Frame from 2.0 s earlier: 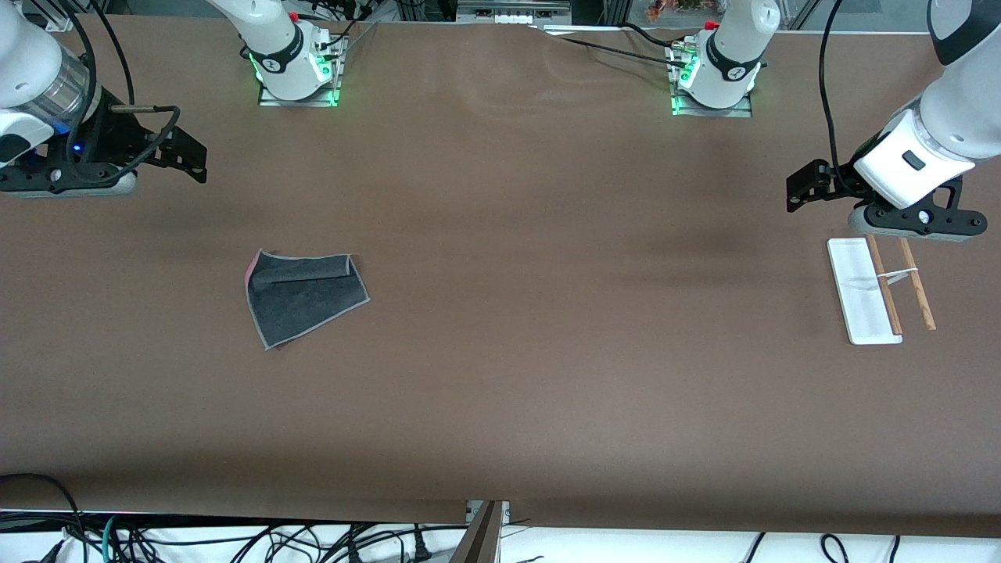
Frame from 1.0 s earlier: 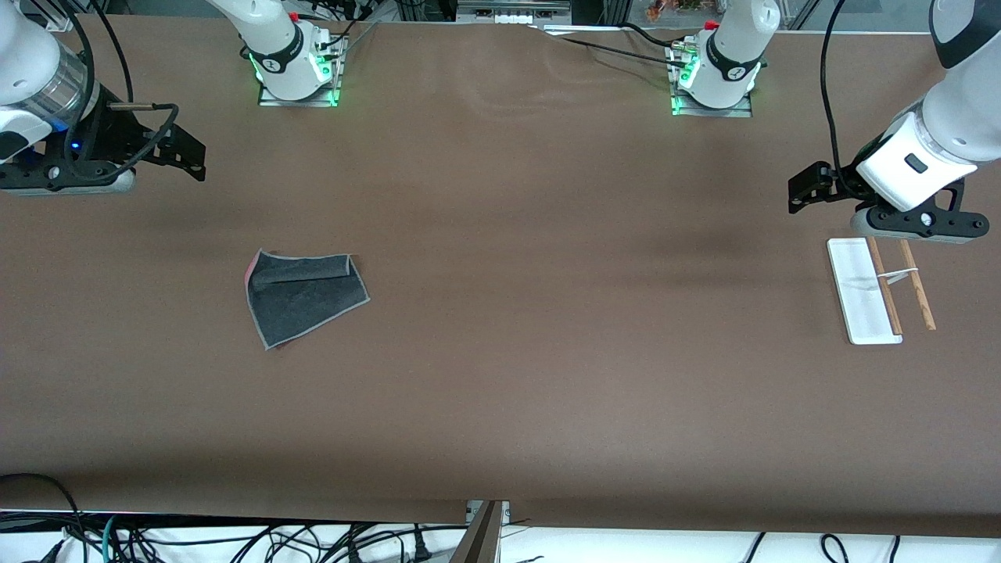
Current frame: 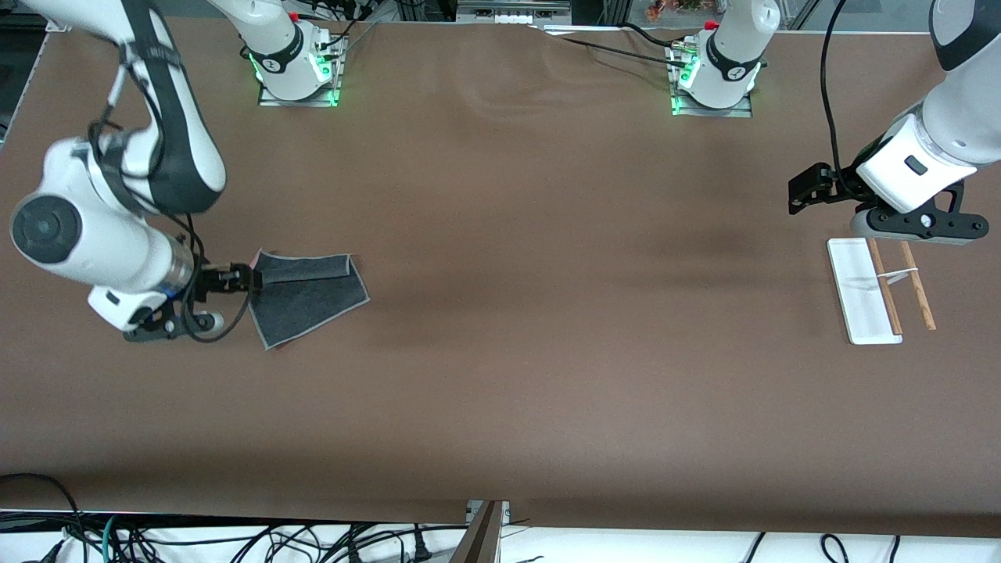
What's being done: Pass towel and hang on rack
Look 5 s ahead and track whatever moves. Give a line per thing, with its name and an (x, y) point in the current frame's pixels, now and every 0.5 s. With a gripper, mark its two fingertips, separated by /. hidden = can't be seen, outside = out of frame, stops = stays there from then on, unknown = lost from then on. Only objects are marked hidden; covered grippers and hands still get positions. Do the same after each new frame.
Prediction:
grey and pink towel: (302, 294) (302, 294) (302, 294) (302, 294) (302, 294) (302, 294) (302, 294) (302, 299) (303, 308) (325, 284) (400, 238)
robot's right gripper: (204, 295)/(254, 288) (234, 338)/(276, 321) (244, 356)/(280, 332) (247, 364)/(278, 338) (253, 361)/(279, 340) (267, 354)/(281, 342) (274, 348)/(275, 347) (275, 351)/(276, 350) (270, 325)/(271, 324) (292, 259)/(293, 258) (382, 192)/(383, 192)

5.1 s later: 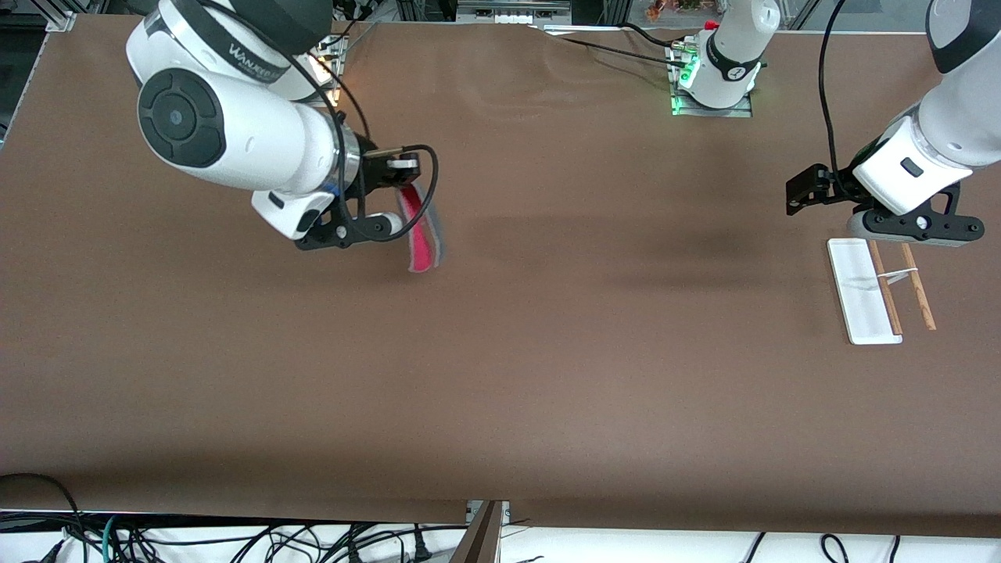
grey and pink towel: (421, 228) (487, 203) (530, 188) (516, 190) (519, 190) (523, 189) (523, 190) (521, 191) (522, 189) (525, 191) (536, 207)
robot's left gripper: (790, 208)/(851, 214) (738, 175)/(794, 188) (636, 150)/(685, 177) (609, 167)/(639, 213) (586, 185)/(594, 239) (573, 193)/(573, 244) (547, 186)/(546, 235) (540, 179)/(539, 226) (524, 170)/(522, 208) (520, 188)/(520, 190) (523, 191)/(523, 192)
robot's right gripper: (402, 182)/(403, 182) (483, 153)/(484, 153) (534, 133)/(535, 133) (536, 131)/(537, 131) (536, 131)/(537, 131) (536, 132)/(536, 132) (535, 132)/(536, 132) (535, 132)/(536, 132) (535, 132)/(536, 132) stops

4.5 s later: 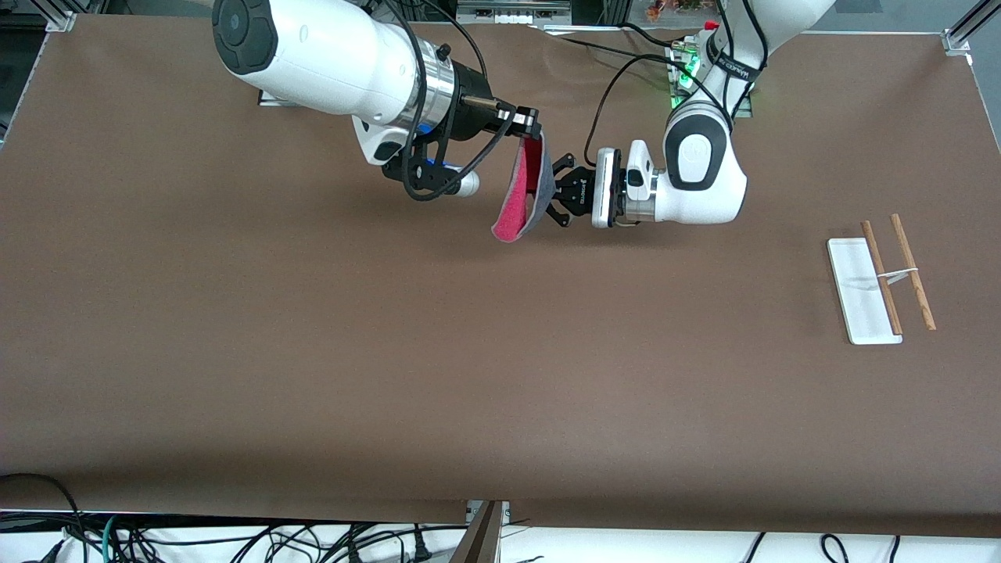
grey and pink towel: (526, 191) (537, 209) (545, 226) (557, 239) (663, 247) (763, 254) (832, 255) (888, 257) (894, 258) (889, 257) (884, 254)
robot's left gripper: (520, 188)/(520, 190) (523, 191)/(523, 192) (522, 190)/(522, 191) (548, 196)/(548, 197) (640, 188)/(640, 189) (777, 217)/(777, 218) (896, 215)/(896, 216) (915, 226)/(915, 227) (932, 228)/(932, 229) (931, 235)/(931, 235) (929, 227)/(928, 240)
robot's right gripper: (535, 132)/(536, 132) (525, 136)/(538, 139) (458, 165)/(505, 179) (315, 202)/(370, 204) (159, 197)/(220, 190) (124, 192)/(189, 186) stops

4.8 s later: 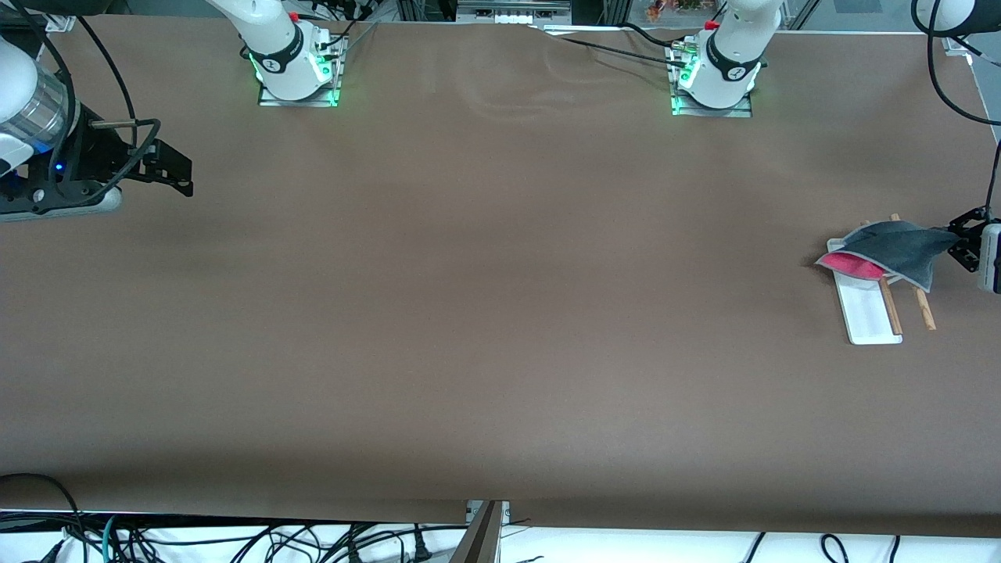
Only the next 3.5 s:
robot's left gripper: (930, 232)/(930, 234) (938, 221)/(938, 251) (978, 219)/(987, 259) outside (955, 225)/(979, 274) (870, 206)/(916, 244) (820, 203)/(883, 211) (827, 221)/(886, 225)

